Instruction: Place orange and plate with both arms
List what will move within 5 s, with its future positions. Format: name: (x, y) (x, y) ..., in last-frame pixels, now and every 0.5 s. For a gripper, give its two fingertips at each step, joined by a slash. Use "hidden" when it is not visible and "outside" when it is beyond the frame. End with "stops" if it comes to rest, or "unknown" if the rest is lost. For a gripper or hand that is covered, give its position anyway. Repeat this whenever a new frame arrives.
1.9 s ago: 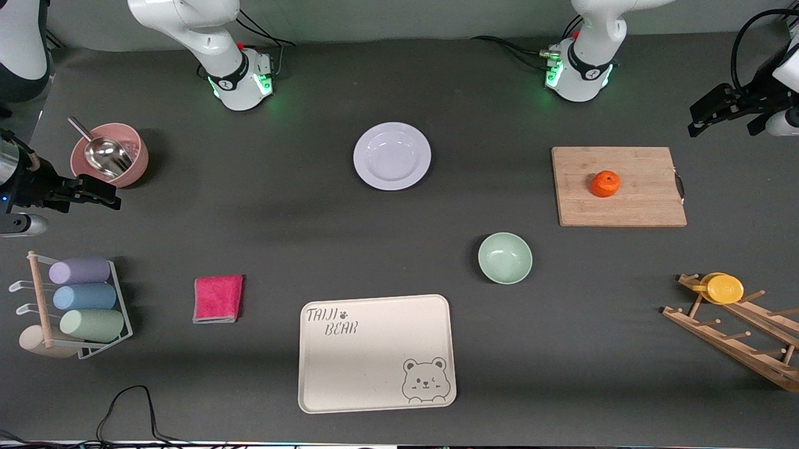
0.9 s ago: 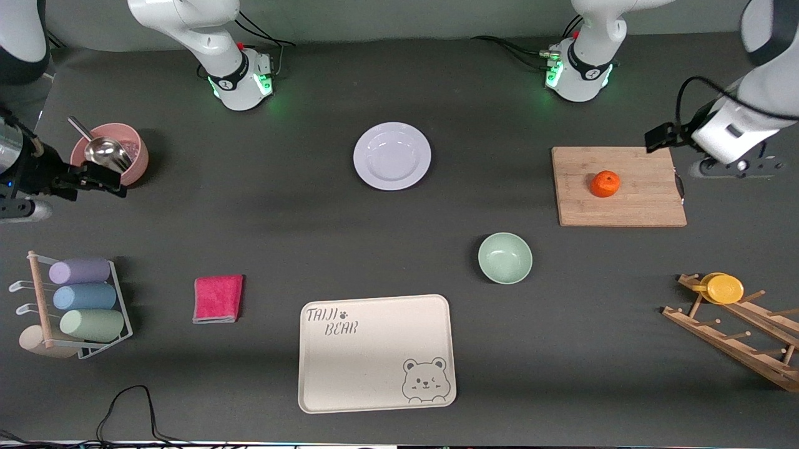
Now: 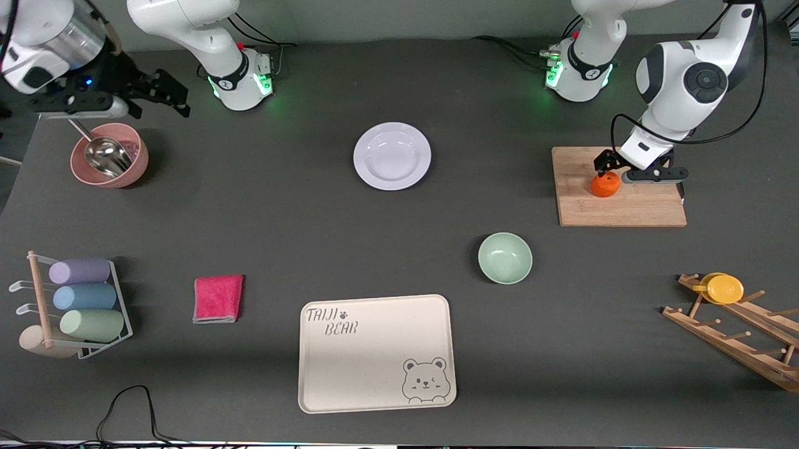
orange: (605, 183) (604, 184) (604, 185) (612, 169) (621, 152) (586, 114) (472, 88) (425, 100) (410, 119) (402, 141) (397, 156)
robot's left gripper: (601, 174)/(636, 173) (592, 184)/(625, 183) (589, 182)/(620, 181) (593, 184)/(616, 183) (610, 161)/(637, 160) (568, 107)/(598, 108) (448, 84)/(477, 81) (404, 96)/(431, 93) (396, 119)/(420, 115) (388, 137)/(411, 132) (381, 158)/(403, 153)
robot's right gripper: (143, 115)/(187, 114) (171, 94)/(213, 92) (206, 101)/(243, 96) (252, 128)/(278, 115) (281, 152)/(295, 136) (295, 168)/(303, 152) (300, 173)/(305, 157) (301, 172)/(306, 157) (304, 169)/(309, 155) stops

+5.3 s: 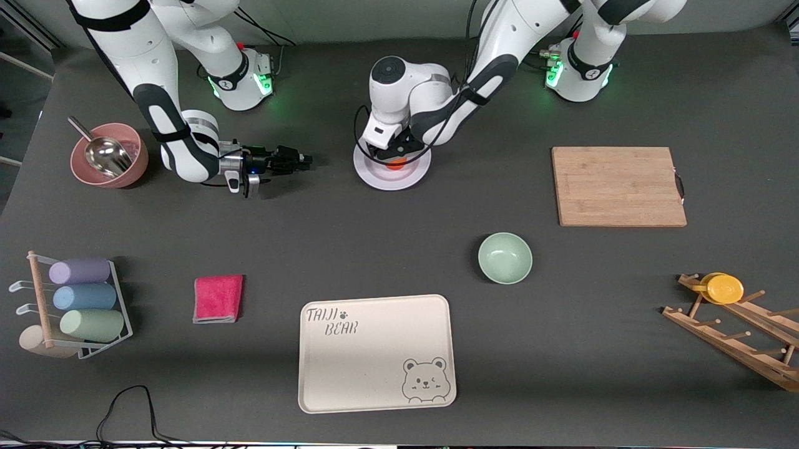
orange: (396, 160) (396, 160) (396, 160) (396, 160) (396, 160) (396, 160) (398, 162) (396, 169) (388, 184) (388, 230) (390, 284)
lavender plate: (392, 156) (392, 156) (392, 156) (392, 156) (392, 156) (392, 156) (394, 157) (391, 162) (383, 176) (384, 222) (385, 275)
robot's left gripper: (381, 158)/(403, 153) (384, 165)/(413, 157) (407, 188)/(441, 180) (495, 191)/(537, 187) (627, 169)/(678, 171) (678, 162)/(733, 163) (695, 162)/(751, 161) (696, 161)/(753, 161) (693, 167)/(749, 167) (708, 175)/(765, 173) (705, 175)/(760, 173)
robot's right gripper: (309, 165)/(312, 160) (309, 166)/(312, 160) (312, 168)/(315, 163) (332, 168)/(335, 162) (350, 166)/(353, 160) (359, 165)/(362, 159) (364, 162)/(364, 162) (361, 170)/(362, 169) (348, 172)/(348, 171) (344, 229)/(344, 229) (342, 303)/(342, 303)

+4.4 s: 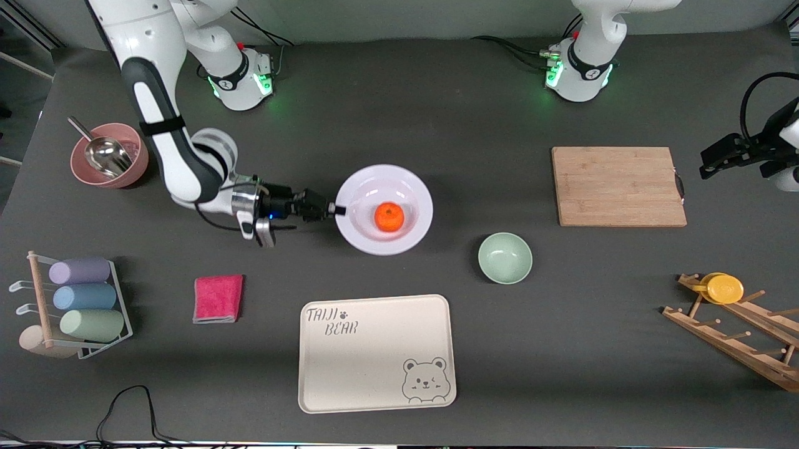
orange: (388, 217) (389, 271) (390, 325) (390, 340) stops
lavender plate: (383, 210) (384, 262) (385, 315) (385, 331) stops
robot's left gripper: (703, 174)/(760, 172) (706, 175)/(761, 173) (701, 175)/(755, 173) (701, 176)/(754, 175) (699, 178)/(752, 176) (700, 179)/(753, 177) (701, 180)/(754, 179) (700, 181)/(754, 179) (696, 181)/(749, 180) (695, 183)/(749, 182) (685, 182)/(739, 183)
robot's right gripper: (346, 210)/(347, 209) (339, 288)/(339, 288) (344, 333)/(344, 333) (345, 334)/(345, 334) (346, 331)/(346, 331) (346, 331)/(346, 331) (342, 332)/(345, 329) (329, 334)/(335, 331) (270, 324)/(284, 318) (162, 273)/(194, 262) (91, 220)/(135, 211)

